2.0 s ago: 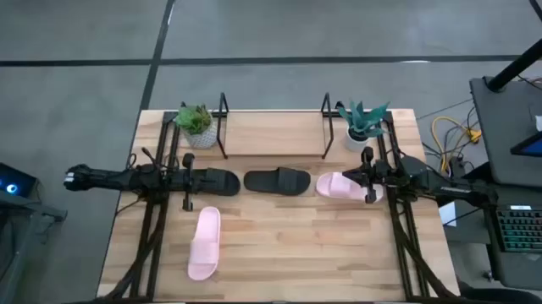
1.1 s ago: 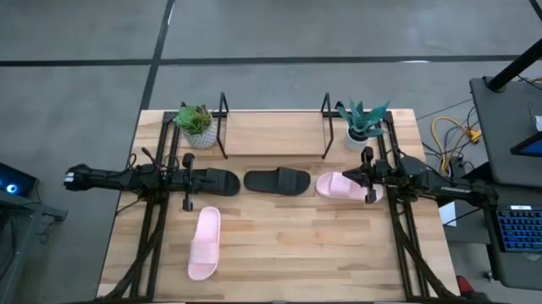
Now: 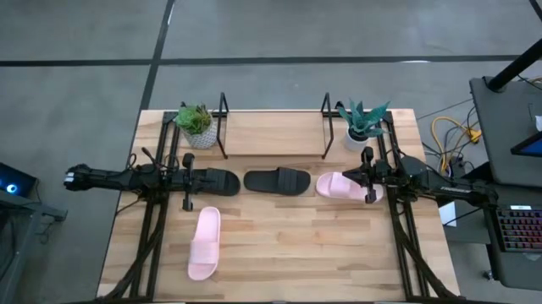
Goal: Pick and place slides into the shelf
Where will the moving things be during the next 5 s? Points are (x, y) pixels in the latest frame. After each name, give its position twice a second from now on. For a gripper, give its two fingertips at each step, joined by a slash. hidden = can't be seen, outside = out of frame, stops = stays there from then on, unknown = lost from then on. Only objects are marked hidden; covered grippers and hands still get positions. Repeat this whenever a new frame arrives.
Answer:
robot's left gripper: (216, 184)/(216, 184) (216, 184)/(216, 184) (216, 184)/(216, 184) (216, 184)/(216, 184) (216, 184)/(216, 184) (216, 184)/(216, 184) (216, 184)/(216, 184) (213, 178)/(213, 179) (211, 166)/(213, 180) stops
robot's right gripper: (342, 173)/(342, 173) (342, 173)/(342, 173) (342, 173)/(342, 173) (342, 173)/(342, 173) (342, 173)/(342, 173) (342, 173)/(342, 173) (343, 173)/(343, 173) (347, 171)/(347, 170) (350, 168)/(350, 159) (338, 153)/(340, 148) (344, 177)/(349, 175)

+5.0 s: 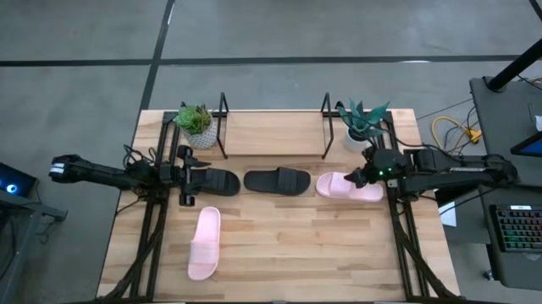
pink slide sandal: (349, 187) (349, 187) (347, 187) (344, 187) (340, 187) (332, 176) (326, 166) (324, 162) (323, 159) (320, 157) (318, 155)
robot's left gripper: (215, 167)/(216, 181) (215, 166)/(216, 180) (215, 166)/(216, 180) (215, 165)/(216, 179) (215, 165)/(216, 179) (220, 168)/(223, 181) (257, 166)/(259, 174) (283, 166)/(282, 168) (297, 175)/(295, 172) (299, 172)/(297, 170) (297, 164)/(296, 164)
robot's right gripper: (344, 177)/(349, 175) (348, 186)/(353, 185) (338, 188)/(343, 187) (337, 183)/(341, 182) (336, 186)/(336, 186) (330, 175)/(330, 175) (319, 170)/(319, 170) (319, 164)/(319, 163) stops

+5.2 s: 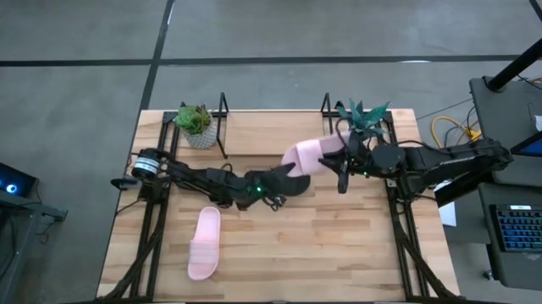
pink slide sandal: (317, 154) (298, 134) (280, 113) (260, 104) (243, 113) (243, 123) (243, 127) (244, 128) stops
robot's left gripper: (292, 161)/(292, 161) (273, 147)/(273, 148) (266, 128)/(266, 128) (241, 126)/(242, 127) (239, 134)/(239, 134) (243, 143)/(243, 144) (239, 146)/(239, 147) (240, 147)/(242, 150) (242, 149)/(246, 160) (245, 147)/(248, 159) (242, 137)/(243, 148)
robot's right gripper: (319, 160)/(320, 157) (322, 149)/(325, 138) (312, 156)/(314, 146) (310, 156)/(313, 147) stops

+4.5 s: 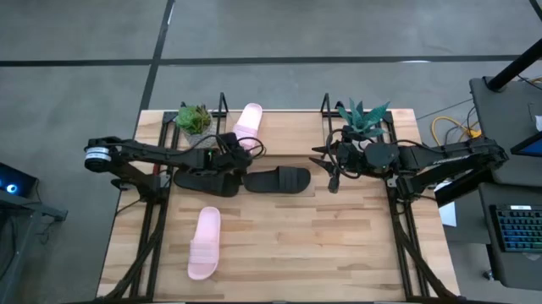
robot's left gripper: (245, 147)/(248, 159) (242, 137)/(243, 148) (243, 133)/(245, 141) (242, 133)/(242, 136) (240, 132)/(240, 132) (237, 131)/(237, 131) (233, 131)/(233, 131) (233, 133)/(233, 133) (237, 137)/(238, 140) (239, 137)/(243, 149) (241, 140)/(245, 152)

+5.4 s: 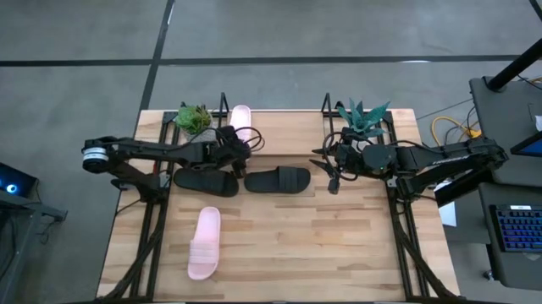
pink slide sandal: (205, 244) (205, 244) (205, 244) (205, 244) (205, 244) (205, 245) (206, 245) (218, 228) (236, 196) (248, 169) (257, 155)
robot's left gripper: (244, 141)/(247, 154) (246, 165)/(249, 178) (226, 207)/(229, 217) (215, 225)/(218, 236) (208, 241)/(211, 251) (207, 249)/(208, 257) (208, 255)/(208, 255) (220, 247)/(220, 247) (238, 204)/(238, 204) (249, 184)/(249, 184) (263, 160)/(263, 160)
robot's right gripper: (309, 159)/(312, 152) (309, 159)/(312, 152) (310, 161)/(312, 154) (312, 162)/(314, 155) (312, 163)/(314, 156) (312, 163)/(314, 156) (312, 163)/(314, 156) (312, 163)/(314, 156) (310, 179)/(311, 170) (299, 195)/(298, 192) (289, 190)/(286, 188)

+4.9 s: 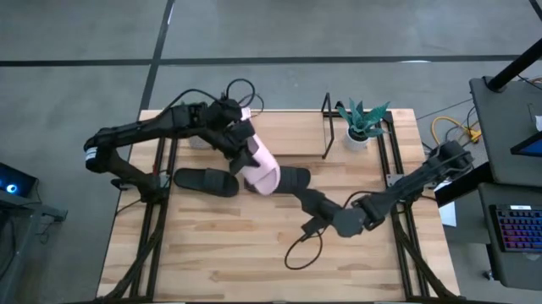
pink slide sandal: (256, 155) (264, 158) (264, 158) (266, 153) (268, 146) (268, 142) (273, 143) (273, 139) (269, 128) stops
robot's left gripper: (259, 164)/(259, 164) (268, 162)/(268, 162) (268, 163)/(268, 163) (268, 164)/(268, 164) (274, 158)/(269, 167) (260, 149)/(253, 163) (237, 143)/(232, 159) (223, 141)/(220, 156) (223, 138)/(222, 153) (226, 139)/(225, 154) (229, 141)/(228, 156)
robot's right gripper: (291, 189)/(289, 187) (285, 185)/(281, 185) (280, 186)/(277, 186) (279, 181)/(279, 181) (283, 174)/(282, 173) (287, 168)/(287, 168) (288, 162)/(288, 161) (277, 149)/(277, 148) (269, 146)/(269, 145) (267, 147)/(267, 146) (264, 145)/(264, 144)

